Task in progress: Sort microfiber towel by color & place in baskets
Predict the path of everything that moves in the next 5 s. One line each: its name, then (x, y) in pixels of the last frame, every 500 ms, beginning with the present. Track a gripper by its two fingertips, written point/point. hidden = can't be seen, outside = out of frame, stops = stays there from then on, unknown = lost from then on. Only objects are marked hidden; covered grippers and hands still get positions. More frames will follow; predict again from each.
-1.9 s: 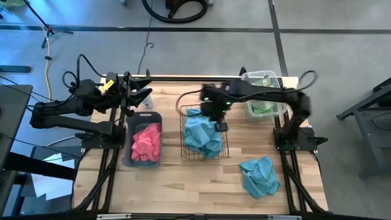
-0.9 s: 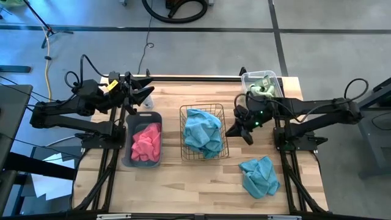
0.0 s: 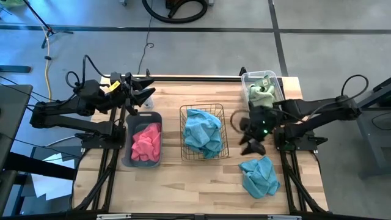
blue microfiber towel: (260, 177) (260, 177) (260, 177) (260, 177) (260, 178) (262, 171) (241, 149) (213, 127) (201, 108) (202, 101) (200, 103)
robot's left gripper: (154, 81)/(155, 89) (155, 81)/(156, 89) (156, 83)/(157, 91) (155, 83)/(157, 91) (156, 83)/(157, 91) (156, 84)/(157, 92) (156, 84)/(157, 92) (156, 84)/(157, 92) (160, 88)/(161, 98) (164, 92)/(164, 104) (164, 91)/(165, 103)
robot's right gripper: (240, 154)/(239, 144) (261, 168)/(265, 158) (258, 175)/(265, 166) (258, 175)/(265, 166) (262, 172)/(262, 171) (265, 167)/(265, 167) (254, 141)/(254, 141) (217, 126)/(217, 126) (208, 103)/(208, 103) (209, 99)/(209, 99) (209, 99)/(209, 99)

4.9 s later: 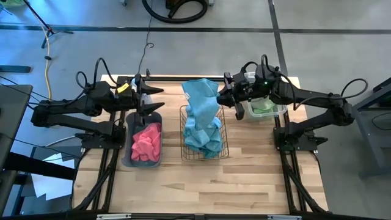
blue microfiber towel: (202, 101) (196, 112) (201, 129) stops
robot's left gripper: (164, 91)/(165, 103) (155, 86)/(155, 98) (151, 83)/(152, 95) (151, 83)/(152, 95) (151, 83)/(152, 95) (151, 84)/(152, 96) (151, 85)/(152, 97) (152, 86)/(153, 98) (160, 87)/(161, 98) (165, 91)/(164, 102) (168, 95)/(167, 105)
robot's right gripper: (209, 99)/(209, 99) (203, 106)/(203, 106) (207, 122)/(207, 122) (206, 132)/(206, 132) (204, 132)/(203, 128) (203, 128)/(202, 117) (210, 120)/(209, 109) (227, 113)/(229, 102) (228, 113)/(231, 105) (222, 100)/(220, 89) (223, 101)/(220, 89)

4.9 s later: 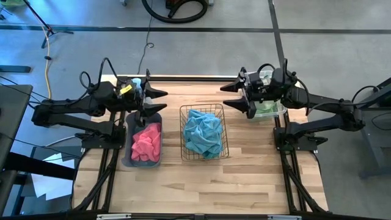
robot's left gripper: (168, 94)/(167, 105) (166, 98)/(165, 105) (160, 108)/(160, 108) (152, 113)/(152, 113) (152, 116)/(152, 116) (157, 123)/(157, 123) stops
robot's right gripper: (223, 102)/(220, 90) (222, 99)/(221, 94) (222, 99)/(222, 99) (222, 97)/(222, 97) (222, 98)/(222, 98) (226, 109)/(226, 109) (257, 117)/(257, 117) (254, 123)/(254, 123) (256, 124)/(256, 124) (251, 130)/(251, 130) (244, 131)/(244, 131)

